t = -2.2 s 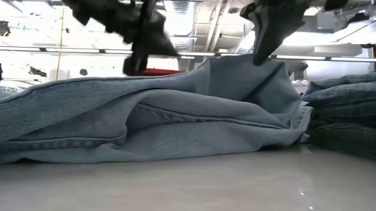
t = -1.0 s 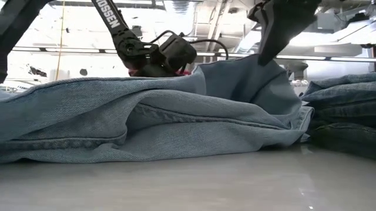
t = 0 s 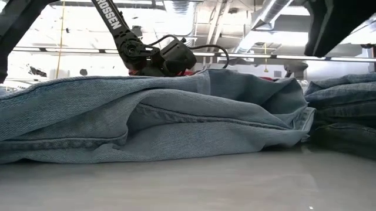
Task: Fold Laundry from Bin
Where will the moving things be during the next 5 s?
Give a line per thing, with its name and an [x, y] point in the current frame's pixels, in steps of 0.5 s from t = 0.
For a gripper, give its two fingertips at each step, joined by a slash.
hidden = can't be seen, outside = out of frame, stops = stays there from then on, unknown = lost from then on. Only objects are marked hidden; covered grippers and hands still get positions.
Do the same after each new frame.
light blue jeans: [157, 117] [150, 117] [145, 118] [143, 118] [142, 119] [142, 119] [142, 119] [142, 119] [141, 118] [139, 118] [137, 119]
robot's left gripper: [201, 145]/[201, 145] [187, 151]/[187, 151] [178, 150]/[178, 150] [176, 149]/[176, 149] [183, 122]/[183, 122] [130, 37]/[130, 37] [25, 55]/[24, 41] outside outside outside outside
robot's right gripper: [312, 63]/[304, 61] [274, 88]/[278, 87] [275, 119]/[275, 119] [299, 142]/[299, 142] [306, 126]/[306, 126] [268, 85]/[270, 86] [264, 99]/[267, 100] [259, 99]/[263, 101] [261, 100]/[264, 101] [259, 99]/[262, 100] [254, 96]/[257, 98]

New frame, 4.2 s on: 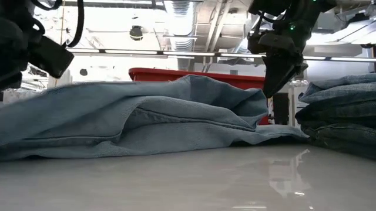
light blue jeans: [141, 118] [138, 119] [136, 119] [133, 120] [133, 121] [134, 123] [136, 123] [142, 124] stops
robot's left gripper: outside outside outside [13, 79]/[9, 75] outside [91, 74]/[93, 67] [46, 126]/[39, 126] [63, 132]/[56, 135] [93, 108]/[92, 110] [92, 123]/[91, 124] [76, 145]/[75, 147]
robot's right gripper: [261, 100]/[264, 101] [255, 97]/[258, 99] [252, 95]/[254, 97] [213, 68]/[216, 73] [214, 122]/[215, 123] [224, 71]/[225, 72] [253, 137]/[253, 137] [284, 145]/[285, 144] [246, 98]/[246, 98] [228, 131]/[228, 131] [228, 99]/[228, 99]

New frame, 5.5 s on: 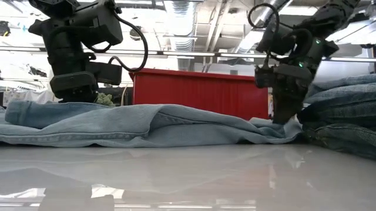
light blue jeans: [141, 126] [141, 126] [141, 126] [141, 126] [141, 126] [139, 126] [137, 126] [134, 126] [131, 126] stops
robot's left gripper: [77, 144]/[77, 146] [77, 145]/[77, 146] [77, 145]/[75, 147] [78, 145]/[76, 147] [78, 143]/[76, 144] [79, 143]/[77, 144] [105, 109]/[102, 106] [54, 108]/[52, 106] outside outside outside
robot's right gripper: [269, 134]/[269, 134] [221, 102]/[221, 102] [222, 128]/[222, 128] [297, 94]/[303, 95] [355, 104]/outside [367, 109]/outside [330, 91]/[351, 92] [319, 74]/[338, 79] [310, 71]/[326, 77] [329, 88]/[349, 89] [337, 113]/[362, 111]

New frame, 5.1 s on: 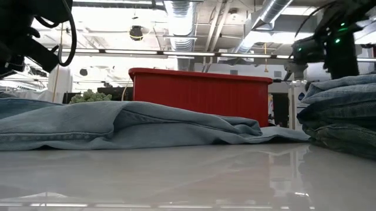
light blue jeans: [129, 125] [129, 125] [129, 125] [129, 125] [136, 123] [143, 121] [150, 119] [148, 114] [135, 113] [133, 117] [132, 118]
robot's left gripper: outside outside [4, 100]/[4, 100] [0, 100]/[0, 100] outside outside [17, 98]/[17, 98] [22, 106]/[22, 106] [20, 109]/[20, 109] [29, 109]/[29, 109] [36, 108]/[36, 108]
robot's right gripper: [340, 115]/[365, 114] [331, 124]/[351, 125] [353, 129]/outside [342, 146]/[366, 144] [350, 146]/[352, 146] [311, 105]/[312, 106] [254, 74]/[254, 74] [210, 45]/[210, 45] [143, 46]/[144, 47] [115, 63]/[136, 74] [143, 64]/[161, 75]

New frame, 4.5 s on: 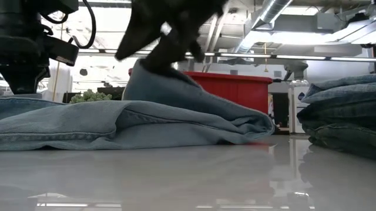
light blue jeans: [133, 117] [132, 118] [130, 119] [129, 120] [129, 121] [129, 121] [126, 119] [122, 117] [117, 114] [117, 118] [117, 119]
robot's left gripper: [29, 109]/[29, 109] [36, 108]/[36, 108] [37, 108]/[37, 108] [39, 108]/[39, 108] [39, 108]/[39, 108] [39, 108]/[39, 108] [37, 96]/[37, 96] [47, 54]/[46, 53] [62, 31]/[62, 28] [74, 28]/[75, 25] [46, 35]/[43, 32]
robot's right gripper: [115, 63]/[136, 74] [143, 64]/[161, 75] [198, 82]/[204, 87] [220, 85]/[240, 86] [208, 109]/[229, 113] [207, 126]/[226, 131] [200, 100]/[201, 100] [145, 43]/[145, 44] [94, 18]/[95, 19] outside outside/[136, 24]

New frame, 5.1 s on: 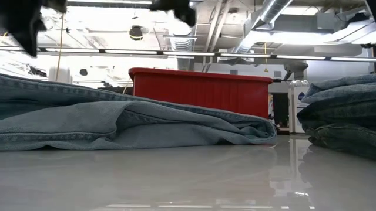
light blue jeans: [117, 119] [117, 119] [117, 119] [117, 119] [117, 119] [117, 119] [117, 119] [114, 117] [112, 114] stops
robot's left gripper: [37, 54]/[34, 52] [18, 93]/[16, 91] [8, 90]/[7, 90] [12, 94]/[9, 89] outside [2, 93]/[2, 93] [8, 85]/[8, 85] [21, 67]/[21, 67] [33, 61]/[33, 61] [37, 62]/[37, 62] [40, 63]/[40, 63]
robot's right gripper: outside/[145, 12] outside outside/[166, 2] outside/[167, 0] outside/[168, 1] [176, 1]/[181, 21] [179, 97]/[182, 99] [190, 118]/[192, 118] [188, 109]/[188, 110] [187, 109]/[183, 109] [192, 127]/[187, 126]

